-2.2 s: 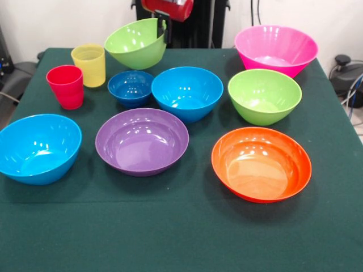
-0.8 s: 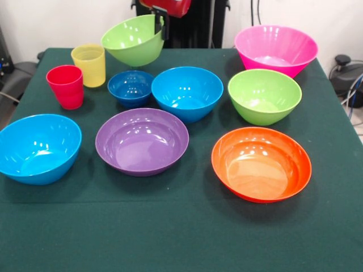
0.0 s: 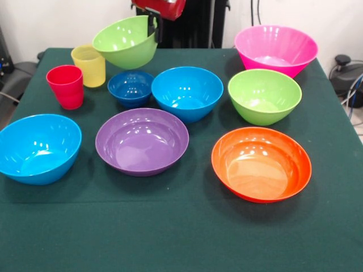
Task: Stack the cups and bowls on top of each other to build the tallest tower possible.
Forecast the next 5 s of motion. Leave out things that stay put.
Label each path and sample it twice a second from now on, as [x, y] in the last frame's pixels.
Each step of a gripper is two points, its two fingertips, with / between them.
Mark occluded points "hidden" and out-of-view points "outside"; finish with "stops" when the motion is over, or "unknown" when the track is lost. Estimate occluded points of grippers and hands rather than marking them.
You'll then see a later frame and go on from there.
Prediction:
light green bowl: [125, 42] [122, 46] [123, 48] [127, 53] [130, 56] [133, 57] [133, 57] [132, 57] [130, 57] [128, 57] [124, 57]
gripper: [156, 40]/[156, 40] [152, 44]/[152, 44] [154, 46]/[154, 46] [159, 51]/[159, 51] [164, 55]/[164, 55] [164, 55]/[164, 55] [164, 55]/[164, 55] [164, 55]/[164, 55] [161, 55]/[161, 55] [159, 55]/[159, 55] [153, 54]/[153, 54]

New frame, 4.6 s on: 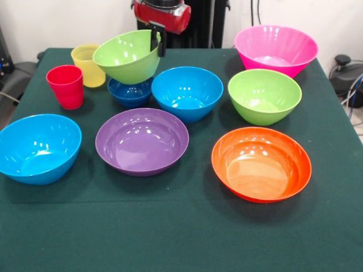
light green bowl: [128, 57] [123, 57] [123, 57] [124, 57] [124, 57] [122, 58] [119, 61] [117, 63] [118, 63] [123, 64] [126, 64]
gripper: [159, 55]/[159, 55] [153, 55]/[153, 55] [154, 56]/[154, 56] [154, 56]/[154, 56] [154, 56]/[154, 56] [153, 57]/[153, 57] [150, 60]/[150, 60] [148, 61]/[148, 61] [149, 62]/[149, 62] [154, 62]/[154, 62] [158, 62]/[158, 62]

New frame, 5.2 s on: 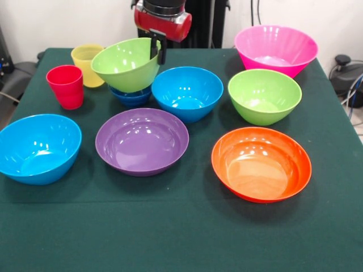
gripper: [158, 63]/[158, 63] [168, 67]/[151, 61] [168, 67]/[151, 61] [167, 67]/[150, 61] [158, 64]/[158, 64] [158, 64]/[158, 64] [154, 64]/[154, 64] [156, 69]/[156, 69] [159, 71]/[159, 71] [156, 70]/[156, 70] [155, 70]/[155, 70]

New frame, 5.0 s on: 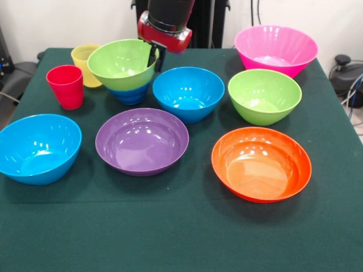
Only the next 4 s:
light green bowl: [123, 64] [121, 64] [118, 63] [121, 66] [103, 62] [93, 62] [89, 62] stops
small dark blue bowl: [128, 86] [127, 86] [125, 85] [127, 87] [120, 83] [118, 81] [115, 78] stops
yellow cup: [90, 66] [90, 66] [87, 65] [90, 66] [80, 62] [61, 53] [51, 51] [43, 58] [37, 64]
red cup: [66, 87] [66, 87] [66, 87] [66, 87] [56, 87] [53, 87] stops
gripper: [155, 70]/[155, 70] [154, 70]/[154, 70] [150, 70]/[149, 69] [154, 73]/[138, 65] [136, 59]/[120, 51] [108, 26]/[96, 17] outside outside outside

